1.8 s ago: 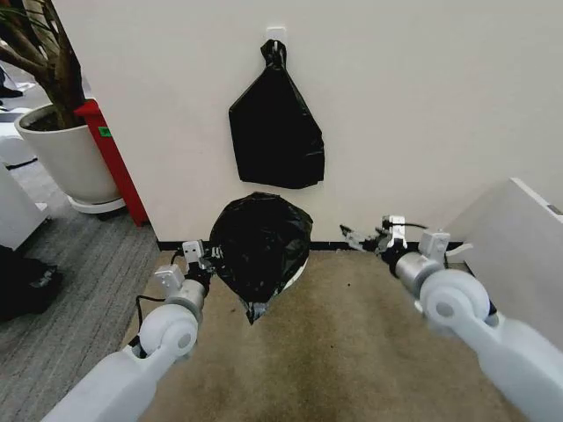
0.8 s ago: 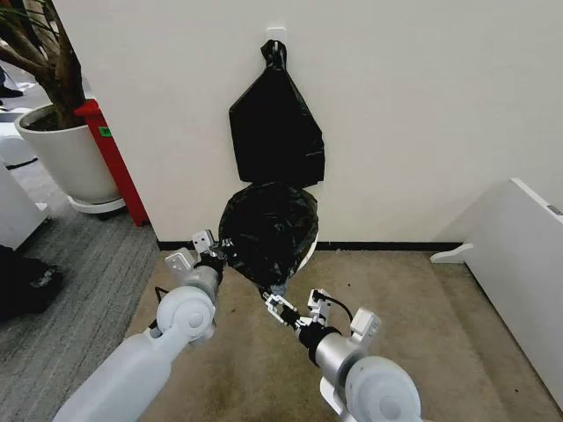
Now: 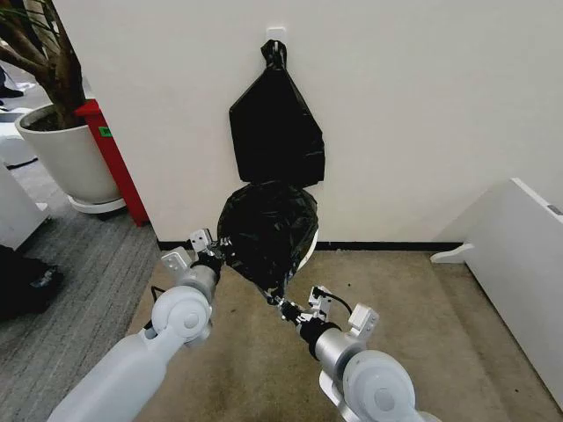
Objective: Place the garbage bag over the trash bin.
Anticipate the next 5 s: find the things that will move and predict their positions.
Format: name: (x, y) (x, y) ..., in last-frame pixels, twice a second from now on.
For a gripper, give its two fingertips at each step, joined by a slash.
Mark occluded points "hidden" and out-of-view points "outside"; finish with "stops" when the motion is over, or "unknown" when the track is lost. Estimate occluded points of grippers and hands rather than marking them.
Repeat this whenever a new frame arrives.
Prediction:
black garbage bag: (268, 236) (265, 238) (264, 240) (264, 241) (266, 244) (268, 248) (276, 254) (278, 258) (279, 261) stops
pale green trash bin: (270, 236) (268, 237) (266, 239) (265, 240) (267, 243) (269, 246) (276, 251) (278, 255) (279, 258) (279, 258) (282, 262)
robot's left gripper: (228, 233)/(228, 233) (227, 235)/(228, 235) (222, 237)/(222, 237) (221, 238)/(222, 237) (220, 242)/(221, 241) (230, 242)/(231, 241) (236, 240)/(236, 240) stops
robot's right gripper: (276, 295)/(273, 293) (283, 309)/(283, 309) (293, 304)/(293, 304) (299, 304)/(299, 304) (310, 292)/(295, 288) (350, 216)/(329, 203) (345, 213)/(330, 202) (321, 214)/(303, 206) (327, 209)/(312, 193) (327, 219)/(311, 205) (325, 227)/(308, 215)

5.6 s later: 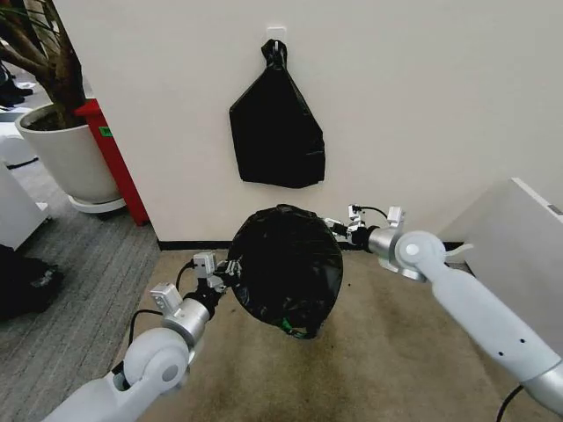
black garbage bag: (286, 269) (287, 274) (284, 270) (275, 260) (274, 244) (275, 244) (277, 249) (278, 253) (279, 254) (267, 263) (262, 276)
pale green trash bin: (286, 267) (287, 272) (284, 268) (277, 260) (282, 248) (285, 250) (288, 256) (290, 262) (287, 257) (269, 265) (263, 276)
robot's left gripper: (242, 248)/(243, 248) (244, 251)/(245, 251) (241, 252)/(241, 252) (233, 253)/(234, 253) (238, 257)/(238, 256) (248, 281)/(248, 280) (248, 282)/(249, 281) (248, 279)/(249, 278) (248, 279)/(249, 278) (233, 277)/(234, 276) (223, 280)/(224, 280)
robot's right gripper: (327, 226)/(309, 219) (326, 231)/(307, 227) (331, 226)/(312, 219) (355, 225)/(339, 213) (360, 280)/(346, 268) (346, 292)/(332, 275) (345, 286)/(326, 269) (347, 298)/(326, 281) (361, 309)/(339, 292) (385, 278)/(356, 266) (305, 229)/(278, 237)

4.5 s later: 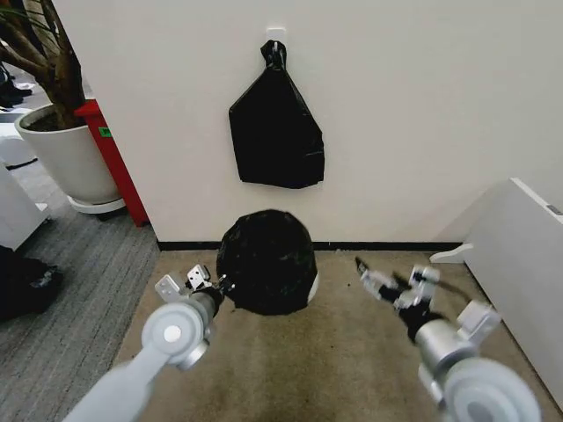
black garbage bag: (267, 263) (262, 276) (269, 276) (275, 276) (281, 275) (285, 272) (289, 269) (289, 269) (287, 266) (285, 265) (282, 266)
pale green trash bin: (269, 265) (263, 276) (269, 276) (276, 276) (281, 275) (285, 272) (289, 268) (289, 268) (287, 265) (285, 265) (282, 266)
robot's left gripper: (233, 277)/(234, 276) (223, 280)/(224, 280) (230, 274)/(230, 274) (232, 271)/(232, 271) (238, 269)/(239, 269) (246, 263)/(247, 262) (247, 261)/(247, 260) (244, 263)/(245, 263) (244, 260)/(245, 260) (240, 261)/(241, 260) (237, 261)/(238, 261)
robot's right gripper: (385, 278)/(356, 266) (305, 229)/(278, 237) (271, 256)/(262, 255) (266, 263)/(266, 263) (275, 264)/(275, 264) (278, 258)/(278, 258) (286, 259)/(286, 259) (286, 260)/(286, 260) (287, 272)/(287, 272) (279, 272)/(279, 272) (278, 269)/(278, 269)

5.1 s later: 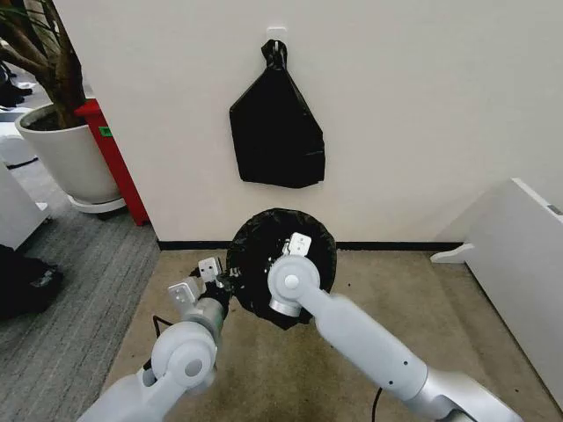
robot's right gripper: (278, 265)/(278, 265) (289, 267)/(289, 267) (281, 267)/(281, 267) (267, 274)/(267, 274) (267, 268)/(267, 268) (265, 261)/(265, 261) (269, 263)/(269, 263) (286, 263)/(286, 262) (286, 265)/(286, 265) (273, 279)/(272, 279) (271, 275)/(271, 274)

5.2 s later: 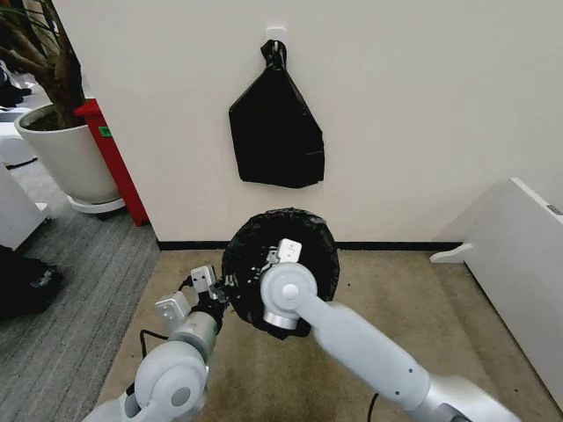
robot's left gripper: (233, 267)/(234, 267) (234, 265)/(234, 265) (229, 265)/(229, 265) (228, 260)/(229, 260) (232, 252)/(232, 252) (234, 253)/(235, 253) (236, 254)/(236, 254) stops
robot's right gripper: (262, 274)/(261, 274) (263, 277)/(263, 277) (253, 258)/(253, 258) (278, 189)/(270, 189) (317, 193)/(298, 184) (323, 213)/(300, 202) (326, 221)/(303, 211) (328, 228)/(305, 219) (332, 218)/(309, 208) (336, 223)/(314, 212) (336, 230)/(313, 220)

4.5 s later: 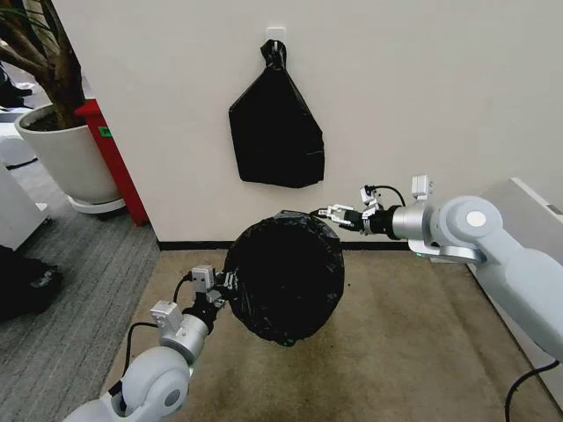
black garbage bag: (284, 277) (283, 275) (282, 273) (276, 266) (269, 258) (272, 266) (276, 273) (277, 270) (275, 272) (273, 275) (292, 285)
pale green trash bin: (284, 277) (283, 275) (282, 273) (278, 267) (275, 262) (281, 274) (287, 284) (287, 281) (282, 282) (275, 284) (292, 294)
robot's left gripper: (238, 258)/(238, 258) (239, 255)/(240, 255) (239, 254)/(239, 254) (234, 261)/(234, 261) (234, 277)/(234, 276) (239, 291)/(239, 291) (245, 299)/(245, 299) (246, 296)/(246, 296) (234, 287)/(234, 286) (240, 289)/(241, 289) (259, 296)/(260, 296)
robot's right gripper: (336, 223)/(314, 212) (336, 230)/(313, 220) (338, 231)/(315, 220) (360, 231)/(340, 216) (365, 283)/(348, 271) (345, 309)/(330, 287) (341, 315)/(324, 291) (347, 326)/(329, 304) (352, 331)/(334, 308) (395, 309)/(377, 285) (395, 295)/(375, 273)

